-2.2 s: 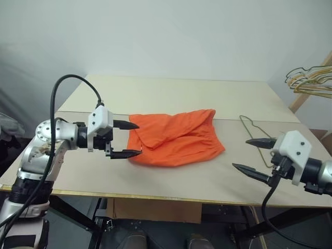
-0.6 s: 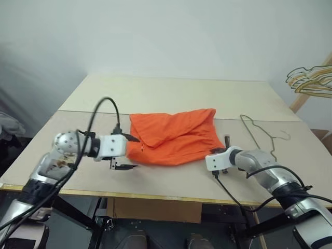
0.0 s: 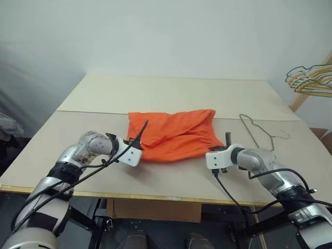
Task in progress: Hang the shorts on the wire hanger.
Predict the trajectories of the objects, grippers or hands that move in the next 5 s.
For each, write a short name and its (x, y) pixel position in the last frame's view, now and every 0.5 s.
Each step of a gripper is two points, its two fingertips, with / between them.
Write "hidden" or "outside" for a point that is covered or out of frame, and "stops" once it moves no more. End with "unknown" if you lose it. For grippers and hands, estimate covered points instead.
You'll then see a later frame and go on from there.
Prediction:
orange shorts: (174, 135) (175, 101) (172, 69) (163, 132) (168, 152) (168, 159) (169, 160) (170, 160) (168, 161) (169, 164) (169, 166)
green wire hanger: (262, 137) hidden hidden (249, 130) (252, 134) (252, 134) (253, 134) stops
left gripper: (141, 148)/(140, 150) (139, 82)/(137, 85) (144, 25)/(143, 27) (134, 157)/(134, 161) (139, 176)/(134, 194) (144, 150)/(134, 176) (166, 133)/(163, 160) (170, 146)/(165, 173) (170, 150)/(165, 177) (170, 149)/(164, 176) (169, 147)/(163, 175)
right gripper: (208, 148)/(209, 150) (214, 106)/(215, 109) (219, 64)/(218, 66) (209, 138)/(211, 142) (220, 170)/(219, 181) (239, 153)/(237, 170) (253, 143)/(248, 154) (252, 150)/(243, 166) (247, 154)/(243, 174) (239, 162)/(238, 178) (231, 170)/(233, 181)

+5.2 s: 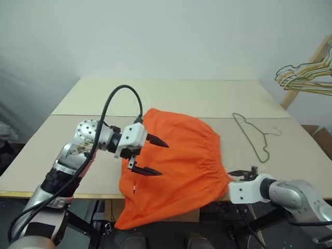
green wire hanger: (256, 135) (255, 134) (253, 133) (253, 133) (253, 133) (253, 133) (253, 133) (252, 133) (251, 128) (204, 114) (202, 111)
left gripper: (169, 147)/(162, 174) (169, 148)/(163, 175) (169, 149)/(162, 176) (169, 151)/(163, 178) (168, 153)/(162, 181) (168, 154)/(162, 181) (168, 154)/(161, 182) (167, 156)/(159, 184) (170, 147)/(163, 175) (172, 90)/(178, 112) (171, 107)/(174, 121)
right gripper: (227, 173)/(231, 183) (245, 155)/(242, 171) (257, 139)/(245, 146) (251, 139)/(240, 149) (249, 142)/(244, 153) (254, 144)/(249, 152) (254, 144)/(247, 152) (254, 150)/(252, 153) (246, 148)/(244, 150) (242, 122)/(241, 125) (240, 119)/(239, 121)

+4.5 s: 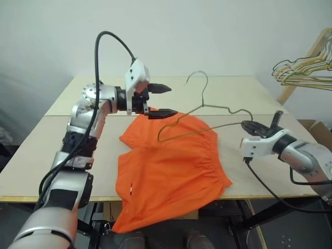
green wire hanger: (204, 114) (202, 111) (200, 107) (200, 109) (197, 116) (194, 123) (215, 137) (251, 159) (261, 170) (253, 170) (244, 170)
left gripper: (172, 90)/(178, 112) (171, 107)/(174, 121) (170, 125)/(171, 131) (170, 131)/(169, 133) (167, 133)/(167, 135) (165, 135)/(164, 138) (166, 132)/(166, 141) (170, 126)/(169, 147) (171, 127)/(170, 152) (170, 128)/(169, 153) (169, 129)/(167, 154)
right gripper: (242, 122)/(241, 125) (240, 119)/(239, 121) (238, 115)/(238, 118) (236, 118)/(233, 124) (229, 128)/(227, 132) (222, 138)/(221, 141) (230, 157)/(229, 160) (246, 186)/(246, 189) (250, 199)/(250, 203) (246, 200)/(245, 203) (242, 201)/(241, 204)

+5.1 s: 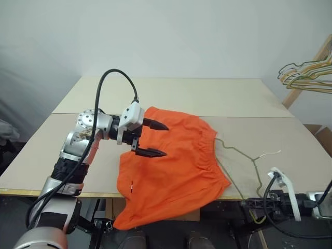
orange shorts: (167, 167) (167, 169) (166, 167) (169, 163) (172, 159) (166, 161) (162, 166) (161, 168) (159, 168) (159, 167) (164, 169)
green wire hanger: (243, 170) (236, 169) (227, 159) (222, 137) (217, 116) (200, 109) (186, 117) (184, 119) (183, 119) (182, 115) (177, 121)
left gripper: (169, 130)/(167, 155) (167, 132)/(164, 157) (165, 128)/(162, 154) (165, 117)/(162, 143) (165, 106)/(162, 132) (163, 99)/(159, 124) (165, 112)/(157, 130) (165, 127)/(164, 130) (164, 124)/(162, 126) (161, 124)/(160, 127) (158, 127)/(156, 130)
right gripper: (241, 201)/(240, 204) (239, 199)/(238, 202) (236, 188)/(235, 191) (233, 168)/(232, 170) (231, 147)/(230, 150) (222, 136)/(221, 139) (216, 139)/(215, 141) (217, 139)/(215, 143) (228, 136)/(222, 146) (252, 142)/(237, 154) (239, 149)/(231, 157)

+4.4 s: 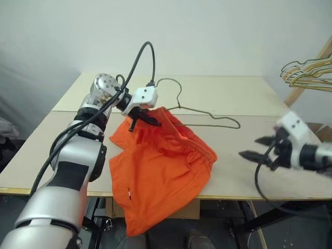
orange shorts: (158, 167) (163, 169) (169, 171) (174, 172) (176, 173) (177, 175) (177, 176) (177, 176) (179, 175) (181, 174) (182, 173)
green wire hanger: (183, 114) (178, 119) (174, 125) (172, 131) (172, 136) (172, 141) (172, 142) (173, 142) (178, 142) (184, 142) (189, 142)
left gripper: (162, 123)/(160, 126) (158, 127)/(157, 129) (155, 130)/(153, 132) (152, 134)/(151, 136) (152, 138)/(151, 141) (152, 143)/(150, 145) (152, 144)/(150, 146) (152, 143)/(151, 145) (149, 136)/(145, 145) (145, 129)/(138, 145) (143, 133)/(140, 139)
right gripper: (254, 141)/(239, 153) (242, 147)/(232, 156) (229, 154)/(225, 159) (225, 157)/(224, 161) (225, 154)/(221, 165) (226, 152)/(218, 170) (213, 141)/(206, 155) (178, 140)/(176, 144) (176, 141)/(176, 143) (183, 141)/(182, 144) (187, 141)/(186, 143)

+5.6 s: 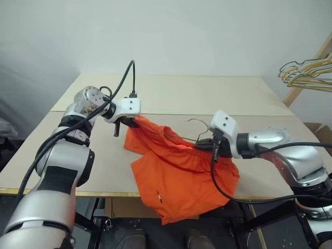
orange shorts: (182, 171) (185, 170) (191, 168) (193, 167) (192, 167) (188, 168) (189, 167) (190, 163) (212, 171) (253, 173) (294, 169)
green wire hanger: (195, 146) (197, 140) (199, 134) (198, 130) (197, 131) (195, 133) (193, 128) (201, 125) (250, 136) hidden hidden
left gripper: (140, 126)/(139, 128) (143, 127)/(140, 134) (161, 110)/(154, 132) (171, 128)/(166, 141) (169, 133)/(168, 135) (168, 132)/(166, 134) (165, 130)/(164, 132) (173, 112)/(167, 131) (181, 91)/(183, 113) (186, 87)/(194, 106) (188, 80)/(198, 99)
right gripper: (194, 144)/(193, 146) (194, 139)/(194, 141) (197, 134)/(196, 136) (198, 130)/(197, 133) (213, 126)/(209, 135) (237, 142)/(227, 161) (220, 149)/(220, 151) (228, 152)/(227, 154) (261, 173)/(260, 175) outside outside

